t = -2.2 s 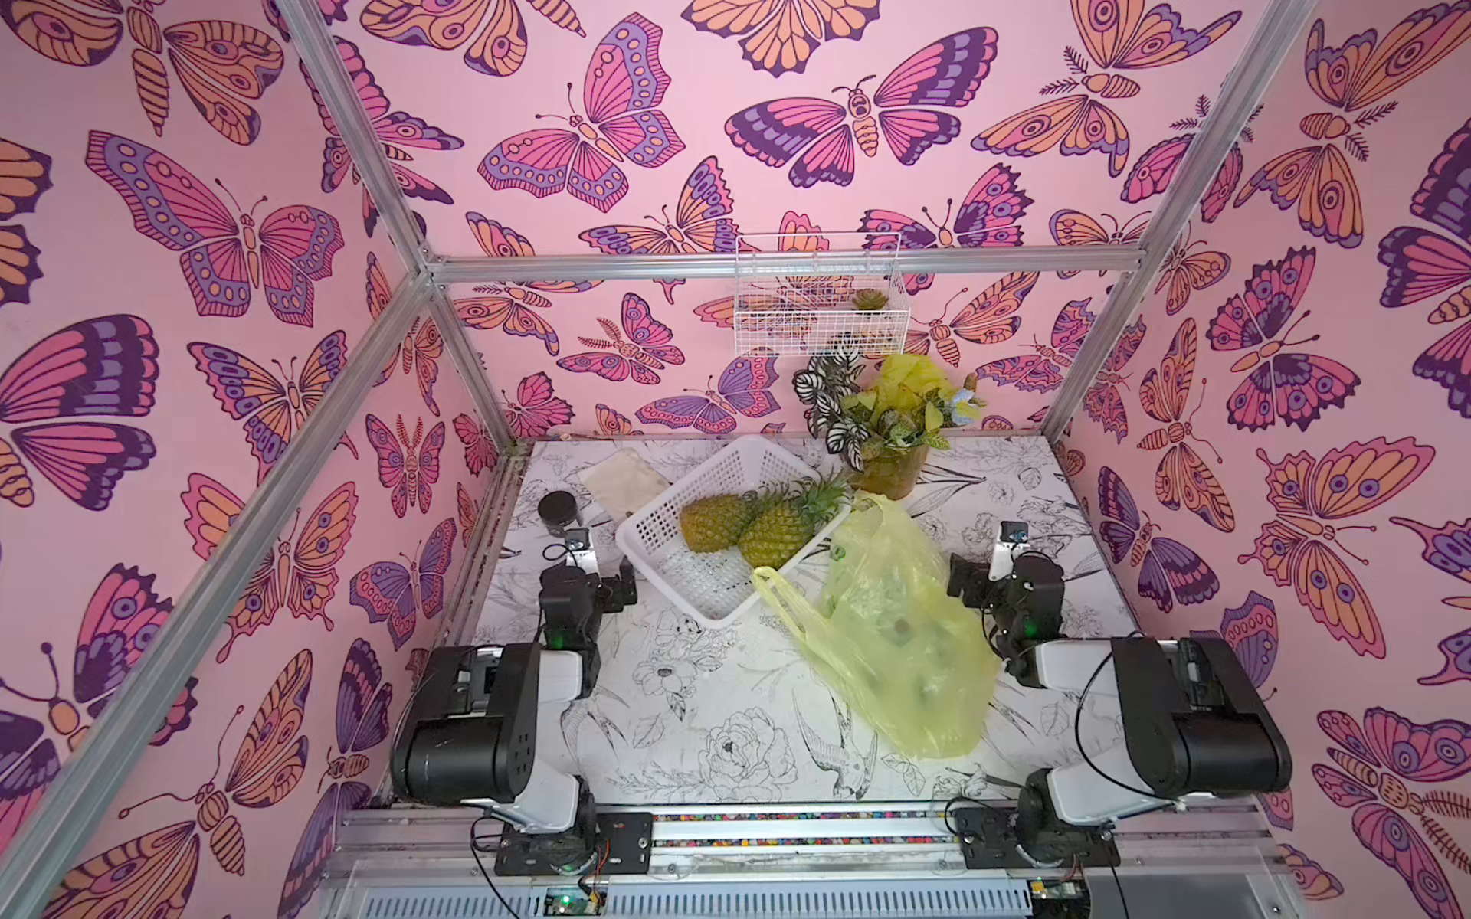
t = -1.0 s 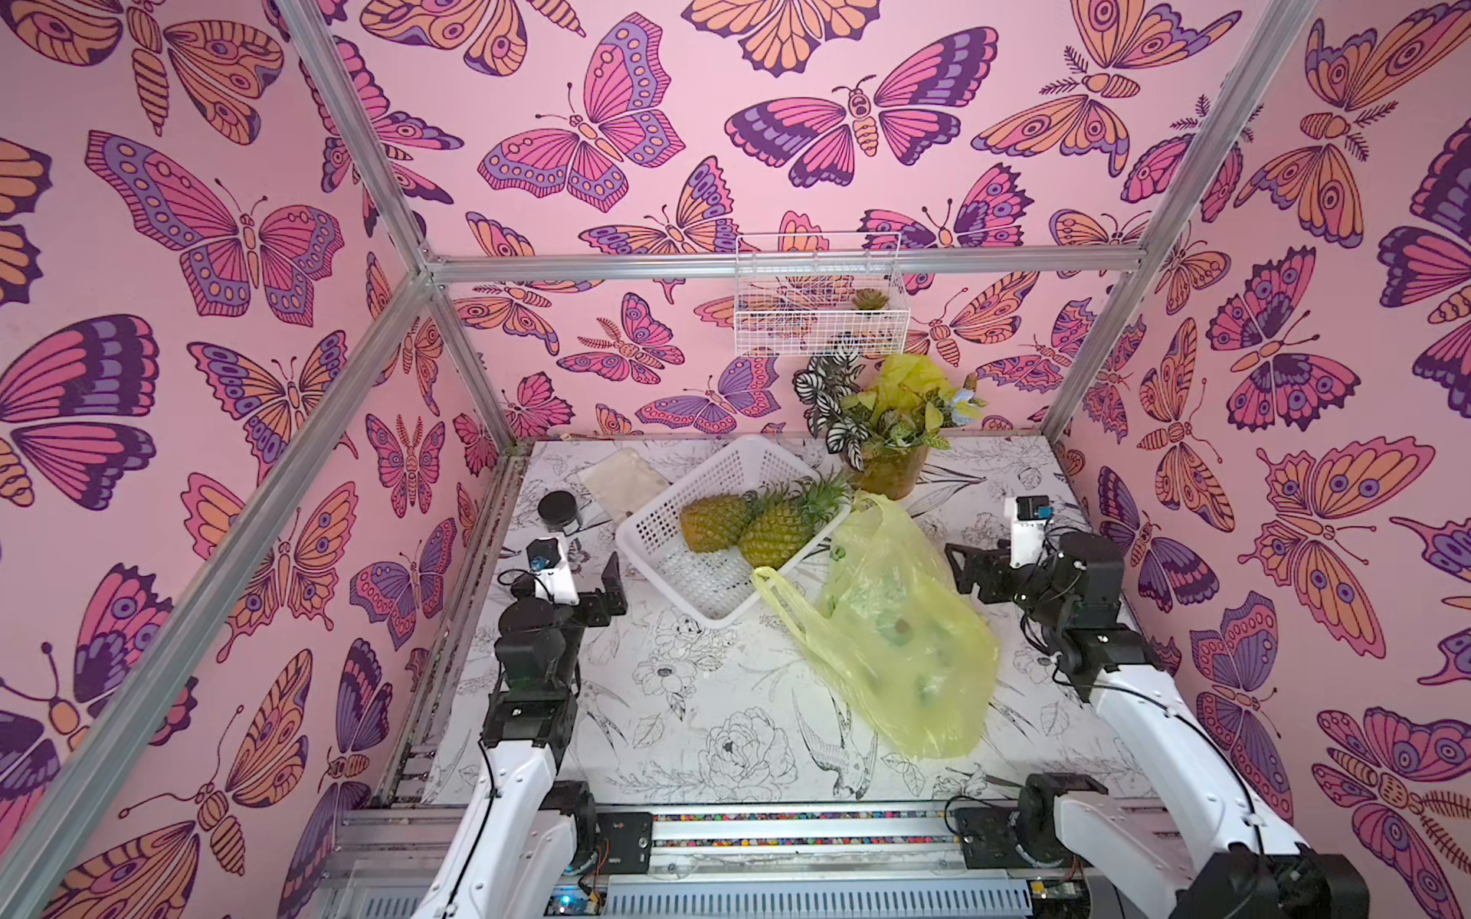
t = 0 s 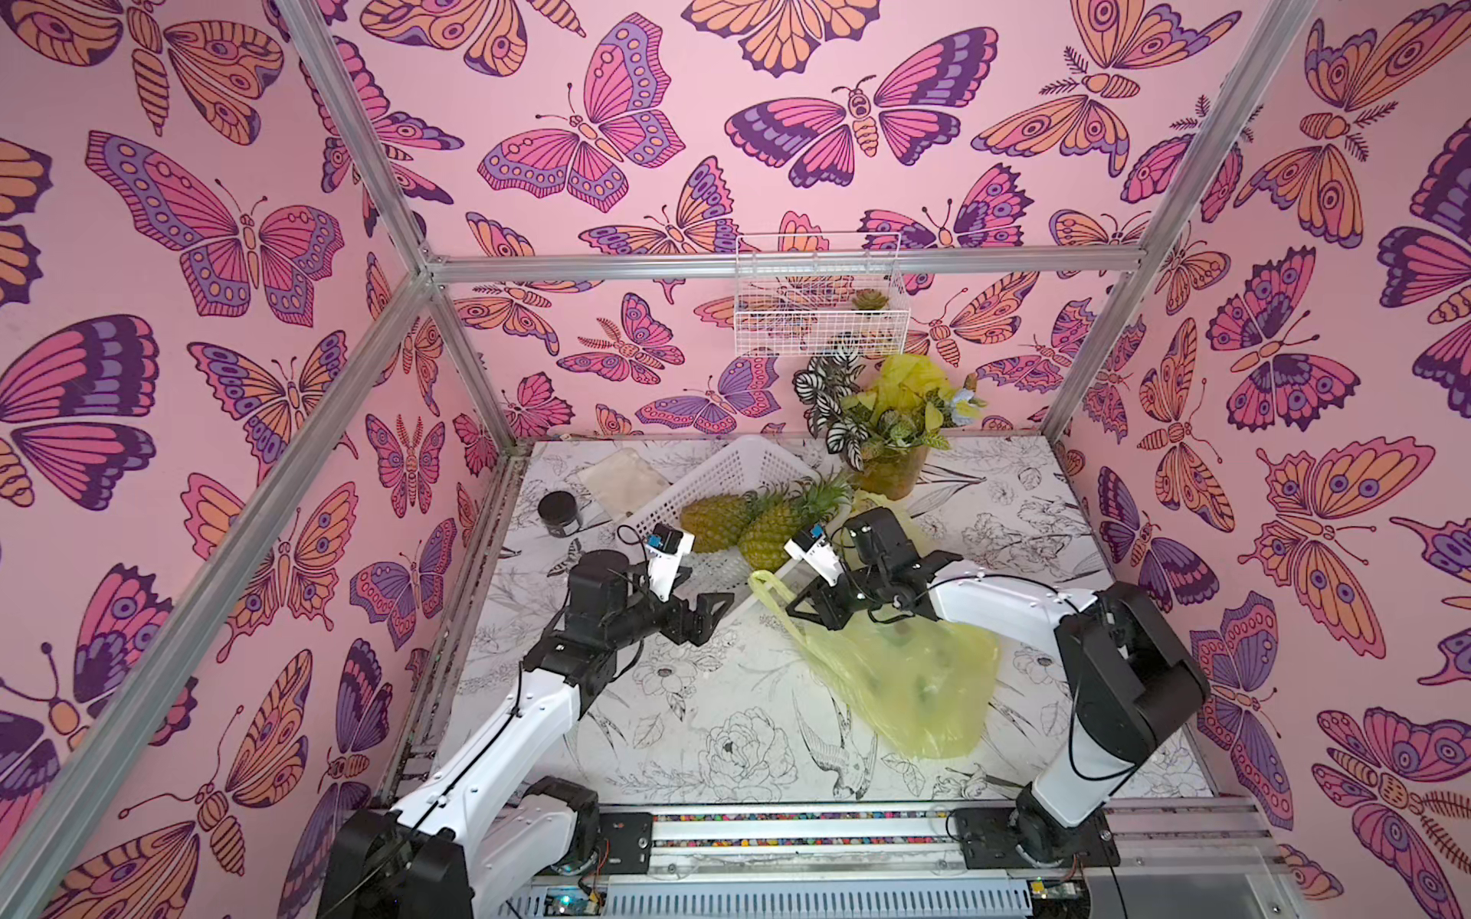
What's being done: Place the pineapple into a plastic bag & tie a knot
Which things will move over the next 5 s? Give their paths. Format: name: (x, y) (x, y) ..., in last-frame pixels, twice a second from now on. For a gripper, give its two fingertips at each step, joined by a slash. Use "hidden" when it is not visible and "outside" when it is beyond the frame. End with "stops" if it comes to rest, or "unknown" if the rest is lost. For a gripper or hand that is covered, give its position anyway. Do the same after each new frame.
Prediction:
yellow plastic bag: (894, 636) (902, 642) (912, 648) (923, 650) (941, 661) (950, 651) (958, 639) (966, 630) (973, 637) (978, 644) (981, 648)
left gripper: (735, 597)/(701, 593) (766, 594)/(748, 588) (797, 589)/(792, 584) (834, 607)/(827, 601) (852, 624)/(845, 617) (850, 640)/(840, 619) (848, 657)/(835, 620) (835, 660)/(821, 611) (763, 579)/(760, 542) (766, 539)/(763, 505) (802, 523)/(797, 496)
right gripper: (786, 609)/(804, 590) (802, 606)/(820, 588) (819, 607)/(837, 587) (900, 572)/(918, 565) (880, 589)/(894, 582) (900, 581)/(912, 578) (924, 571)/(933, 572) (945, 564)/(952, 568) (950, 569)/(957, 573) (954, 576)/(961, 580) (956, 579)/(963, 584)

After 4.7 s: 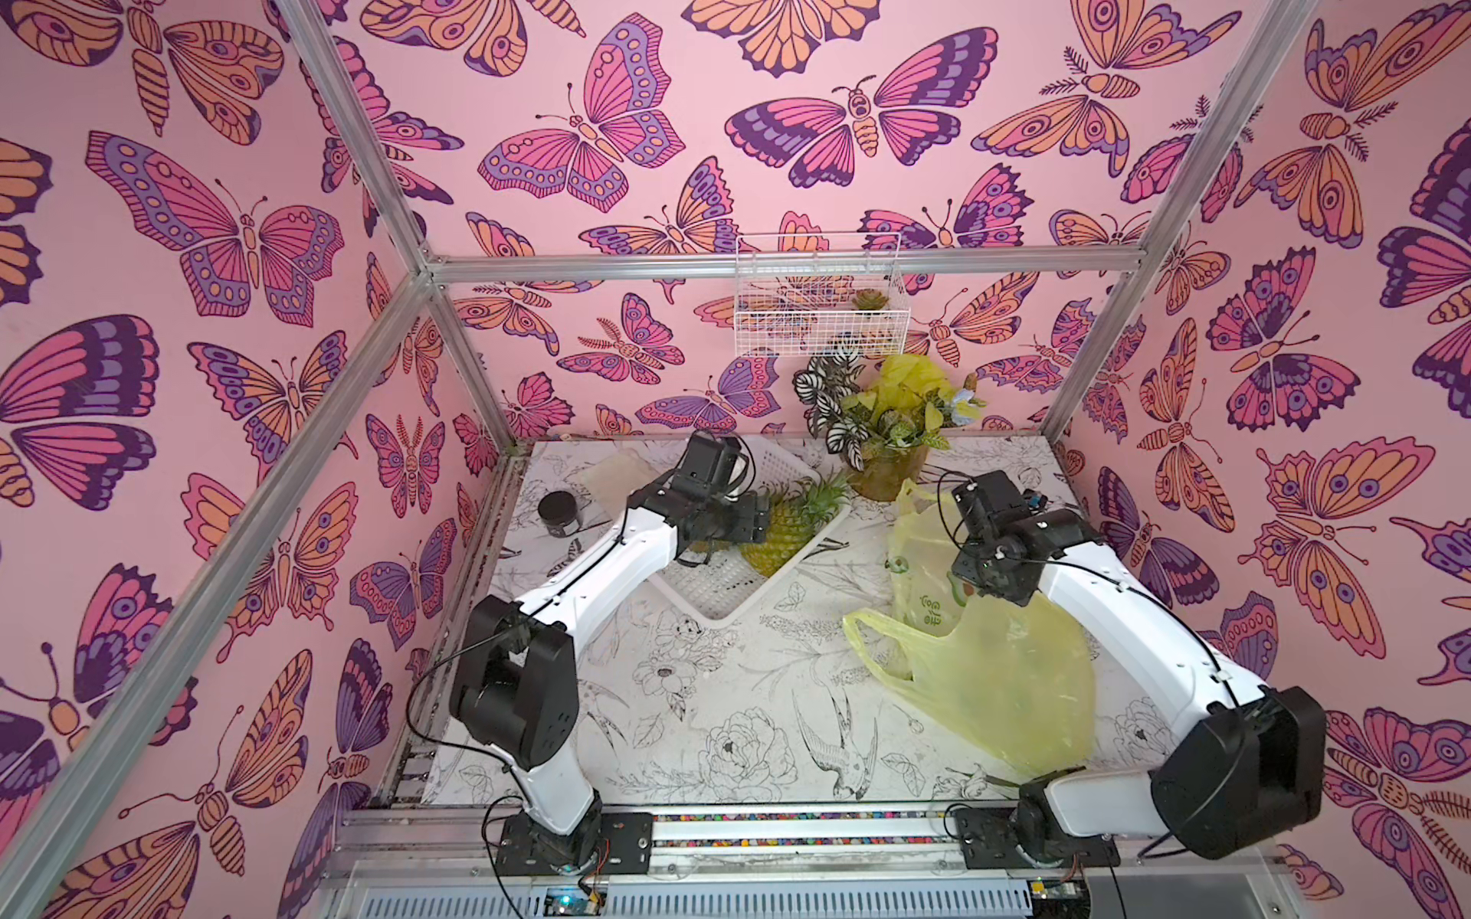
green-yellow pineapple: (791, 524) (791, 524) (791, 526) (785, 530) (769, 538) (748, 545) (728, 560) (722, 583) (722, 582) (721, 581) (727, 569)
left gripper: (770, 533)/(768, 503) (830, 515)/(823, 489) (841, 507)/(828, 490) (829, 504)/(819, 491) (800, 514)/(790, 503) (758, 545)/(746, 536) (751, 556)/(733, 547) (747, 562)/(757, 521) (718, 611)/(695, 590) (702, 618)/(681, 606) (691, 614)/(681, 607)

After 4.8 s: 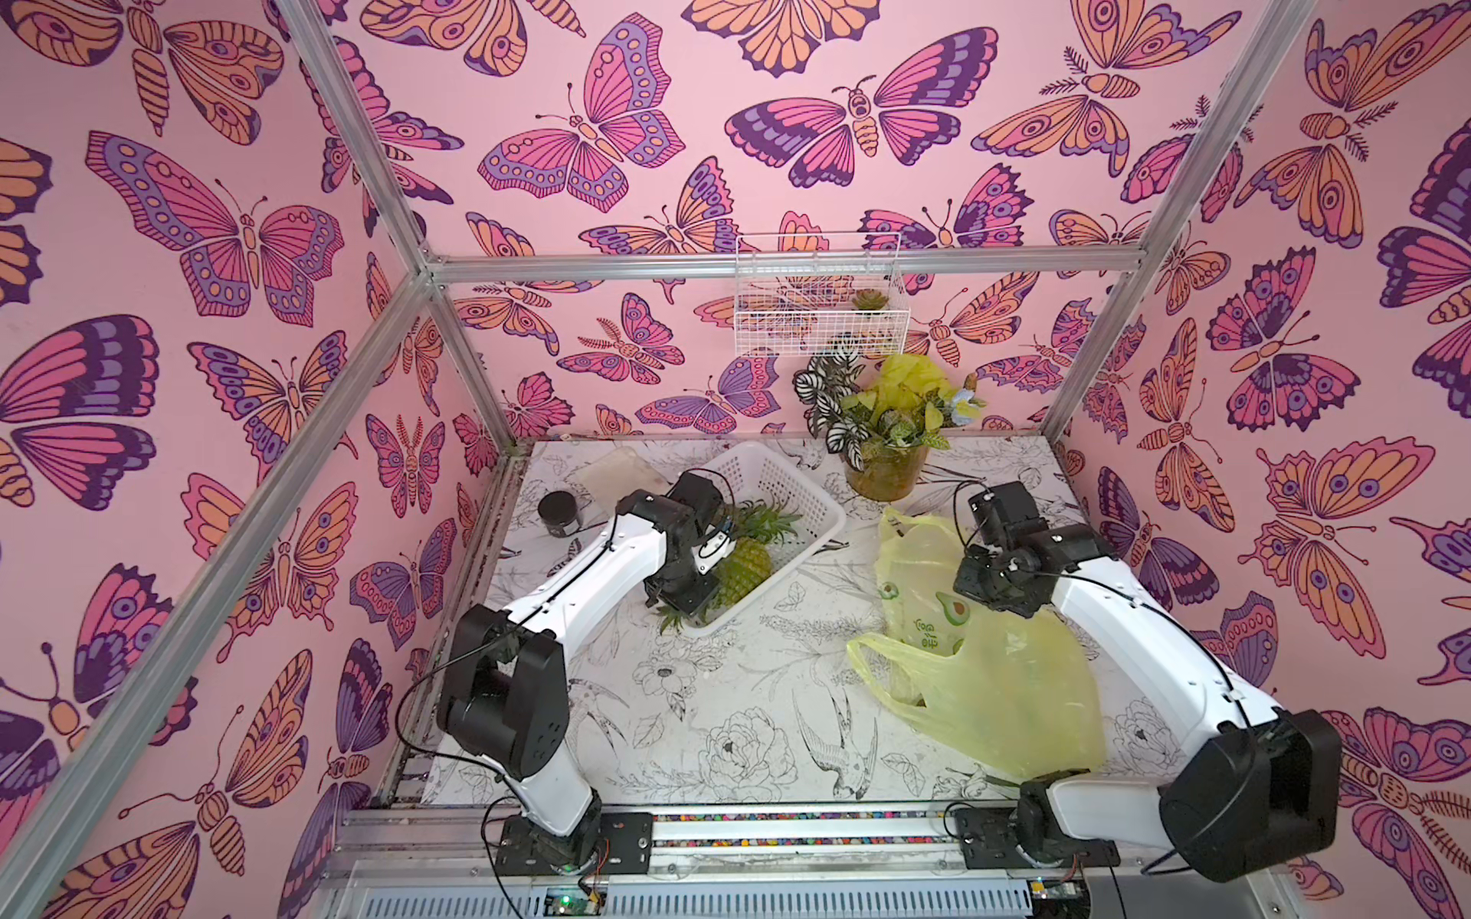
yellow plastic bag: (984, 655) (977, 655) (961, 643) (953, 630) (961, 625) (954, 618) stops
green-yellow pineapple: (719, 581) (738, 551) (817, 586) (872, 611) (889, 616) stops
left gripper: (694, 616)/(683, 609) (687, 611)/(678, 604) (772, 624)/(764, 616) (838, 634)/(831, 625) (869, 635)/(862, 624) (878, 642)/(872, 618) (858, 605)/(849, 587) (821, 552)/(811, 541) (782, 533)/(778, 510) (784, 542)/(781, 519) (782, 540)/(778, 525)
right gripper: (959, 588)/(965, 593) (949, 588)/(956, 593) (933, 578)/(939, 583) (915, 567)/(919, 573) (904, 566)/(909, 573) (912, 573)/(916, 579) stops

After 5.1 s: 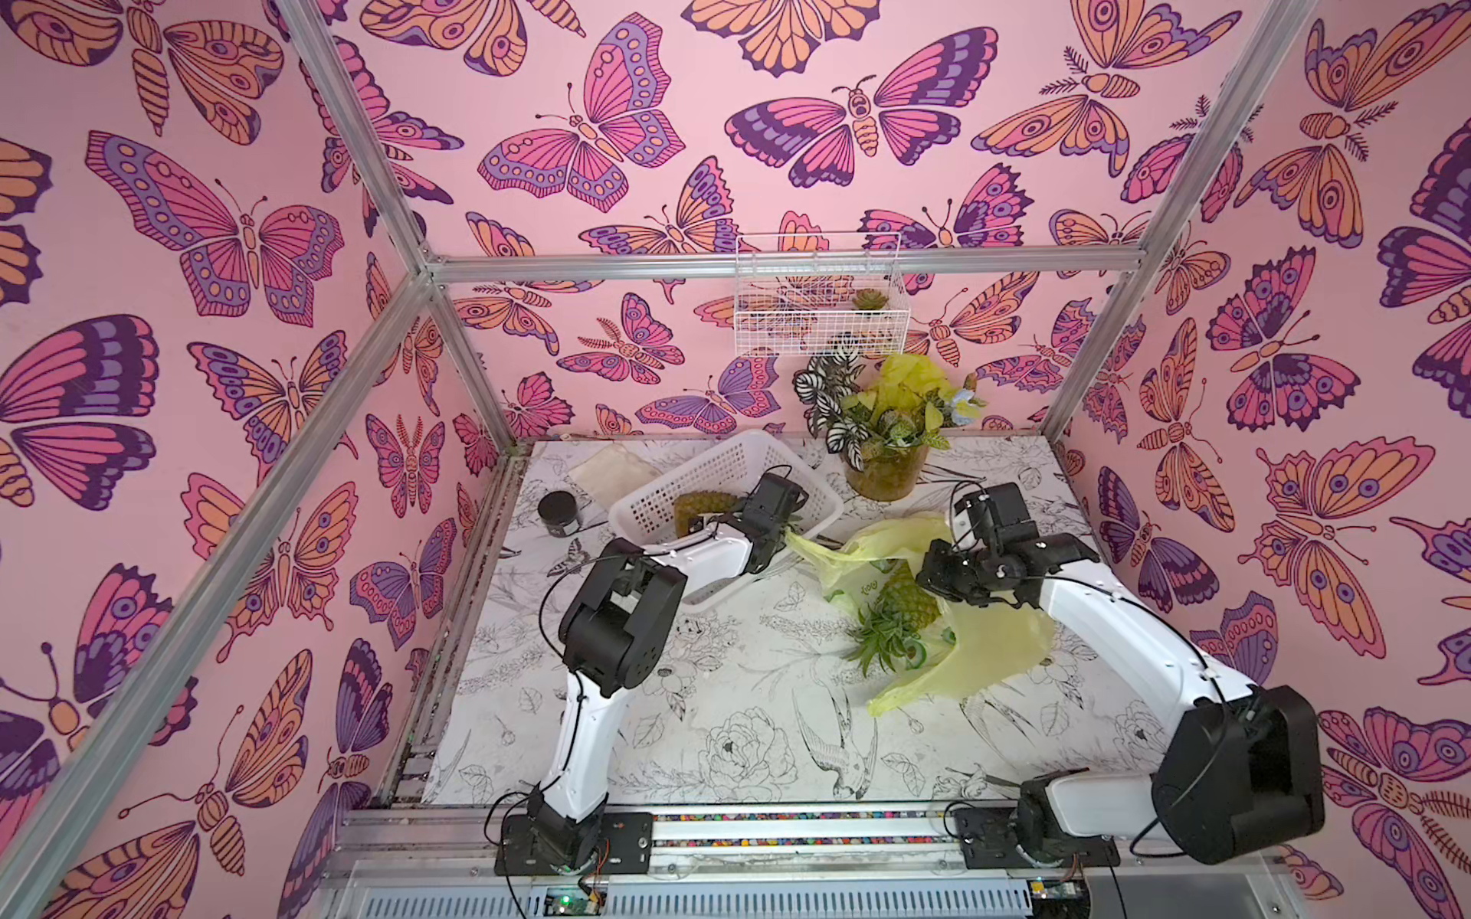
golden pineapple: (724, 517) (713, 513) (720, 485) (745, 516) (762, 571) (757, 576) (751, 580) (738, 585) (735, 584) (734, 568) (761, 575)
white plastic basket: (722, 517) (712, 521) (710, 527) (712, 535) (717, 563) stops
left gripper: (781, 540)/(777, 526) (757, 535)/(749, 525) (739, 521)/(728, 514) (731, 549)/(723, 537) (730, 581)/(728, 548) (769, 508)/(773, 474) (778, 543)/(753, 528) (761, 590)/(718, 575) (745, 596)/(723, 587) (733, 590)/(720, 583) (743, 605)/(733, 597)

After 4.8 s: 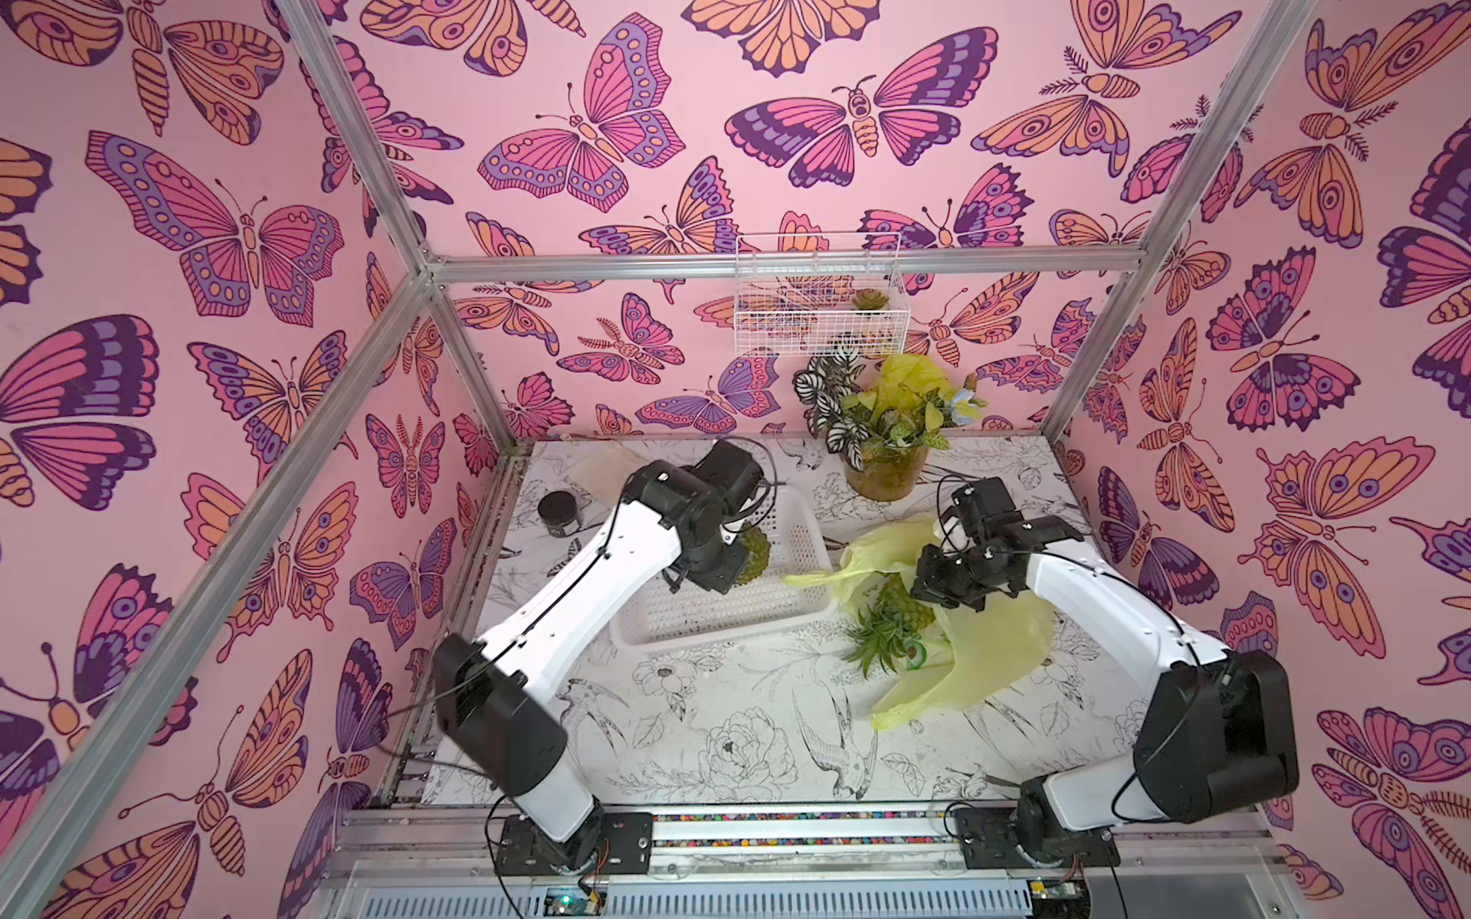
yellow plastic bag: (952, 613) (950, 612) (952, 608) (964, 597) (973, 591) (971, 587) (969, 582) (967, 576) (966, 571) (954, 573) (947, 574)
green-yellow pineapple: (894, 620) (897, 617) (901, 616) (910, 612) (918, 607) (919, 601) (918, 596) (915, 591) (913, 587) (921, 593) (926, 597)
golden pineapple: (733, 556) (802, 603) (866, 620) (905, 613) (916, 614) (901, 590) (897, 577) (898, 568) (898, 560) (894, 573) (892, 581)
left gripper: (726, 586)/(715, 579) (768, 635)/(759, 625) (817, 657)/(810, 646) (866, 650)/(861, 639) (888, 648)/(883, 637) (871, 631)/(866, 620) (875, 614)/(869, 603) (886, 598)/(878, 587) (897, 582)/(888, 571) (888, 605)/(875, 586) (881, 618)/(867, 593)
right gripper: (910, 590)/(915, 595) (910, 580)/(915, 585) (917, 570)/(922, 574) (931, 564)/(935, 568) (937, 563)/(942, 567) (930, 557)/(935, 562) (924, 550)/(929, 555) (919, 542)/(923, 548) stops

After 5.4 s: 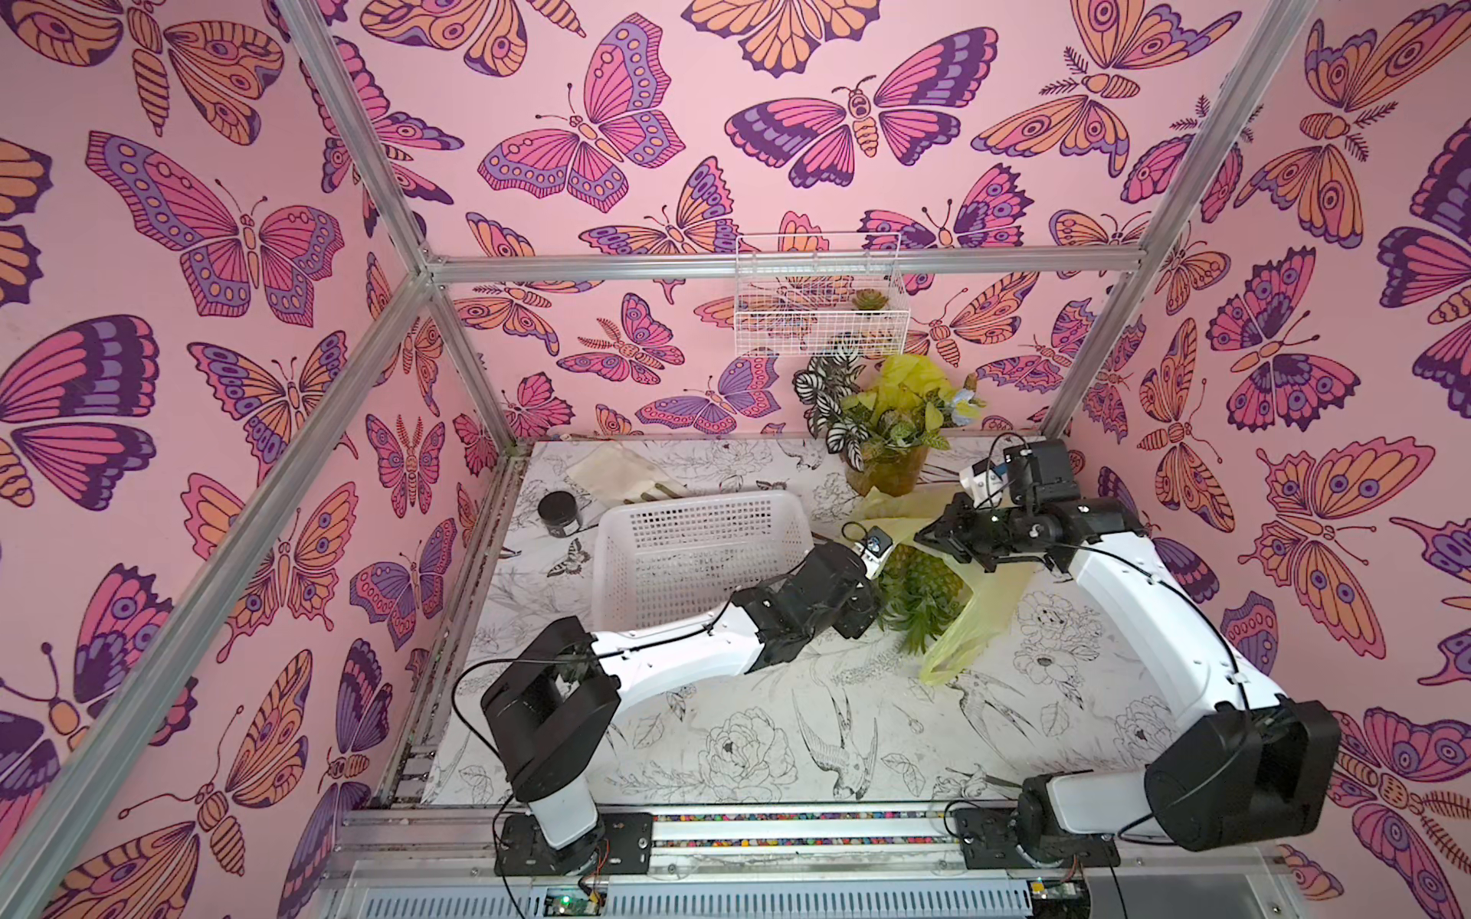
yellow plastic bag: (947, 574) (947, 574) (947, 574) (952, 574) (958, 570) (961, 563) (958, 562) (944, 557) (942, 565) (922, 578) (887, 592)
green-yellow pineapple: (926, 597) (928, 600) (928, 600) (930, 600) (931, 600) (931, 600) (931, 597) (933, 587) (939, 595) (925, 604) (892, 616)
golden pineapple: (892, 581) (887, 586) (887, 586) (887, 586) (887, 586) (887, 586) (887, 582) (887, 563) (893, 571) (874, 583) (837, 597)
left gripper: (878, 616)/(867, 586) (853, 595)/(848, 579) (850, 598)/(847, 586) (854, 591)/(850, 581) (862, 584)/(858, 576) (866, 582)/(862, 575) (861, 576)/(856, 569) (846, 543)/(841, 536) (847, 501)/(844, 494) (831, 498)/(828, 491) (801, 535)/(799, 528)
right gripper: (915, 533)/(919, 540) (915, 533)/(919, 540) (916, 534)/(921, 541) (926, 525)/(937, 537) (945, 578)/(967, 595) (962, 663)/(991, 681) (968, 659)/(983, 674) (1008, 595)/(1008, 606) (1045, 541)/(1044, 557) (1050, 504)/(1049, 524) (1016, 501)/(1016, 520)

